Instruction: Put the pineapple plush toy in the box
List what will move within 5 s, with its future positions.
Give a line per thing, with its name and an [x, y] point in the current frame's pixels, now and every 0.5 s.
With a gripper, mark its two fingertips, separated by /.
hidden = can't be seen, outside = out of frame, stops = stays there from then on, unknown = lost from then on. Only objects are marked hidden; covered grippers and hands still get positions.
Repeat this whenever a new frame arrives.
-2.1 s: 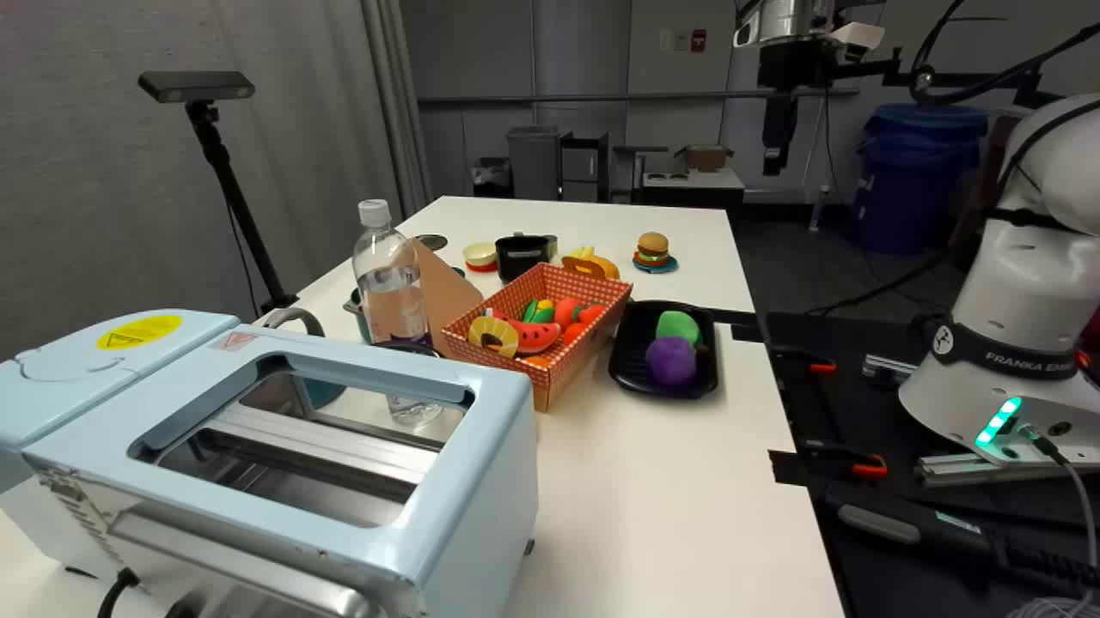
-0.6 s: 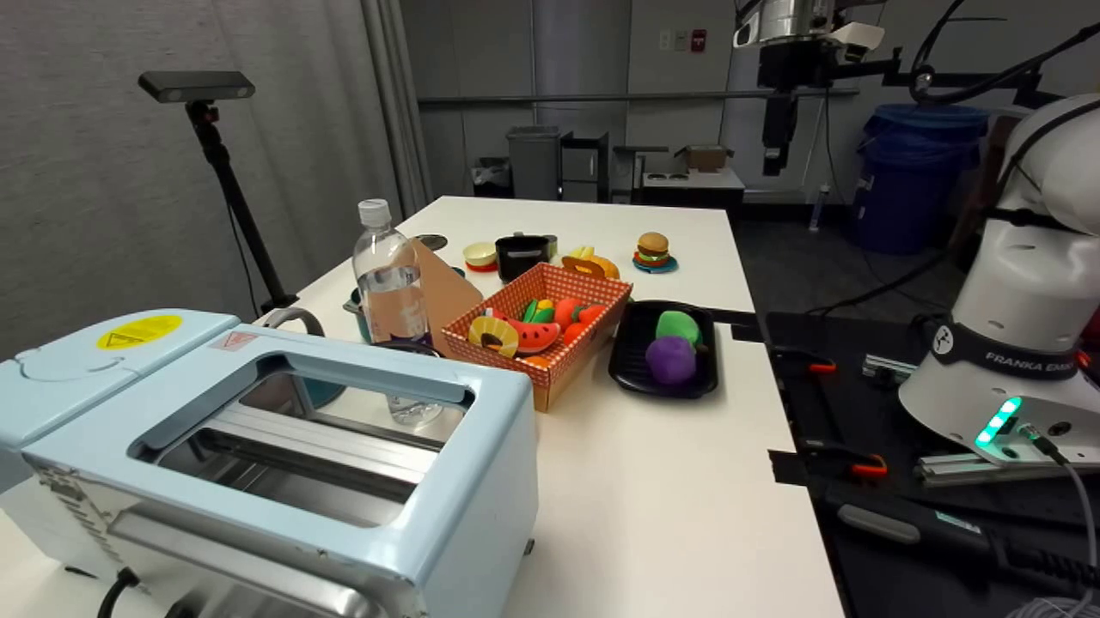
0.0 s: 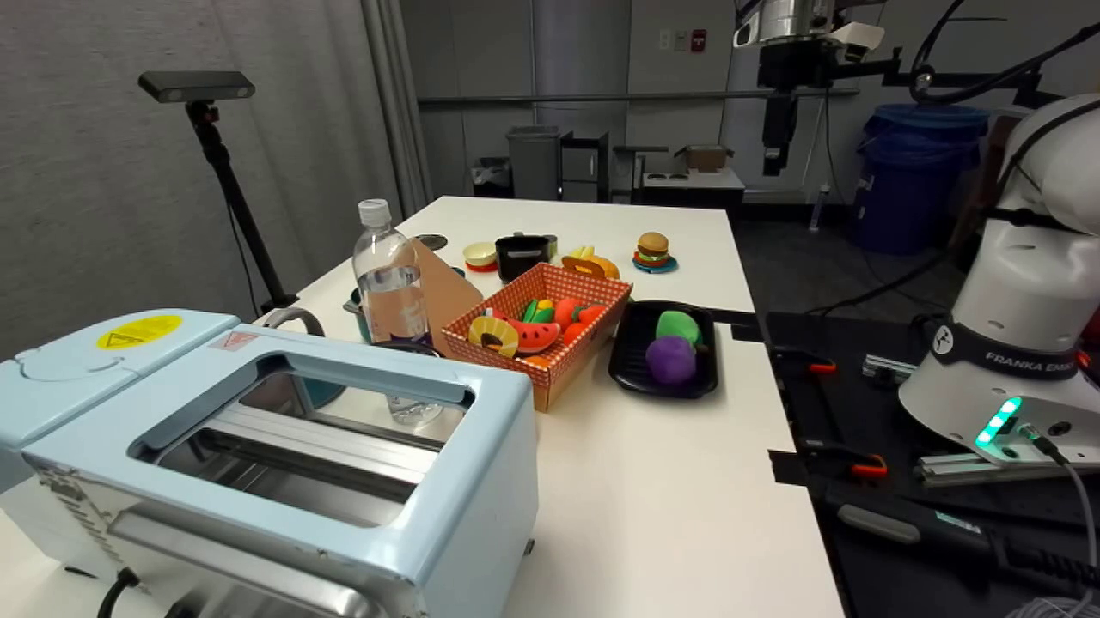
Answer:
gripper: [779, 165]/[772, 174] [779, 165]/[772, 174] [779, 165]/[772, 174] [779, 165]/[772, 174] [779, 167]/[772, 175] [781, 166]/[775, 178] [783, 157]/[783, 176] [779, 161]/[787, 187] [751, 229]/[770, 273] [741, 260]/[761, 310] [734, 261]/[748, 309]

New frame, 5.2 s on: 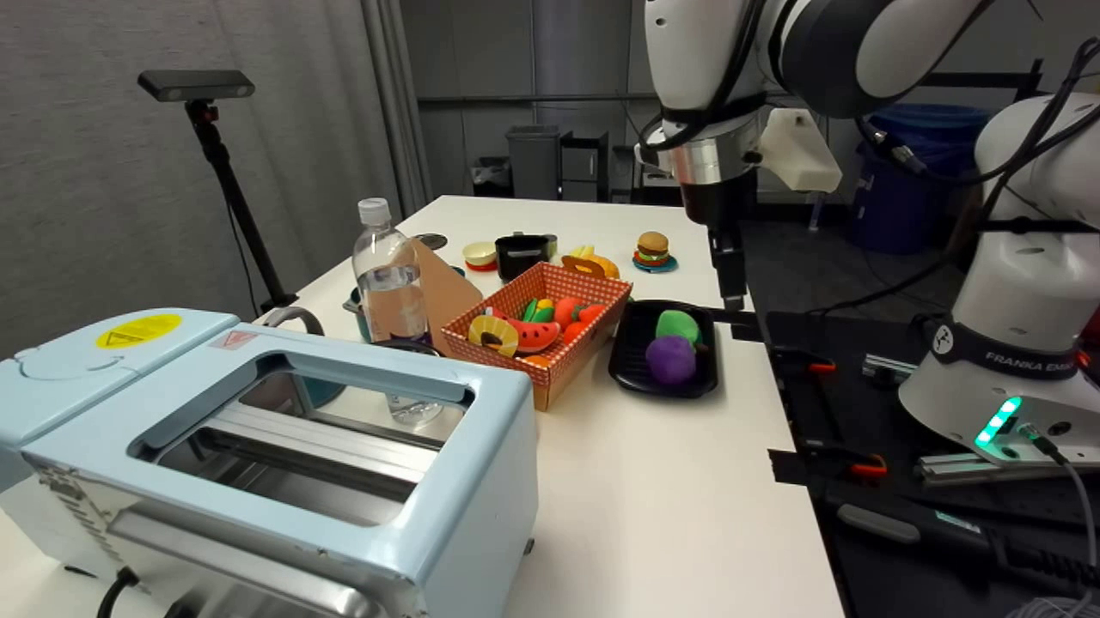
gripper: [725, 260]/[733, 305] [706, 250]/[698, 284] [692, 241]/[673, 264] [679, 229]/[654, 243] [669, 226]/[641, 237] [668, 228]/[639, 238] [664, 214]/[631, 220] [652, 204]/[617, 208] [632, 219]/[599, 227] [609, 234]/[577, 245] [604, 239]/[572, 250]

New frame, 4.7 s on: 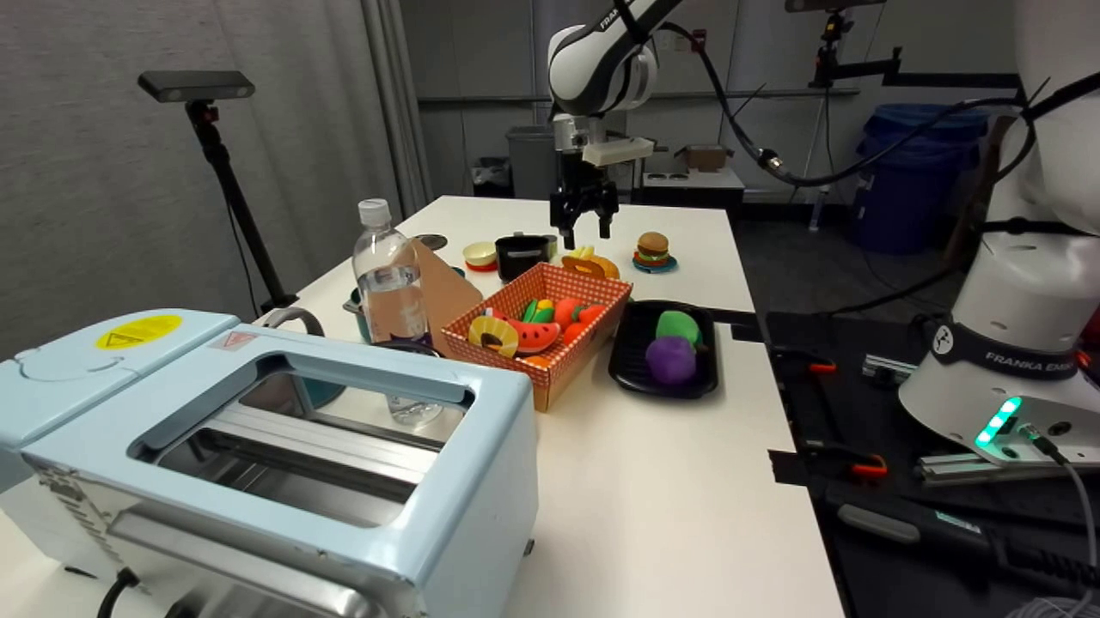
pineapple plush toy: [596, 275] [596, 275] [596, 275] [599, 275] [616, 262] [629, 242] [617, 238] [600, 256] [607, 263] [619, 271] [625, 272]
gripper: [605, 236]/[573, 247] [606, 243]/[574, 254] [614, 271]/[582, 283] [611, 291]/[592, 299] [613, 278]/[606, 281] [623, 252]/[618, 253] [612, 247]/[607, 249] [589, 273]/[585, 277] [606, 265]/[590, 283] [634, 253]/[609, 280] [638, 257]/[617, 280]

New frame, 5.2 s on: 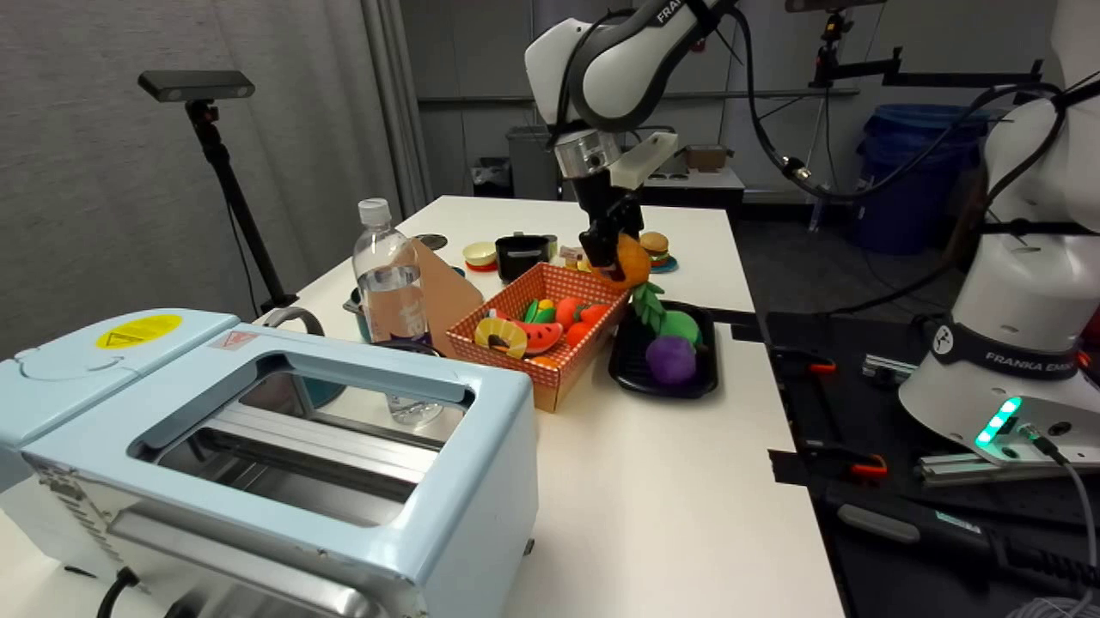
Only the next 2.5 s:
pineapple plush toy: [626, 271] [610, 270] [593, 272] [587, 273] [585, 280] [583, 292]
gripper: [636, 259]/[620, 277] [618, 261]/[612, 271] [592, 267]/[587, 277] [588, 263]/[578, 282] [593, 250]/[574, 289] [591, 249]/[572, 288]

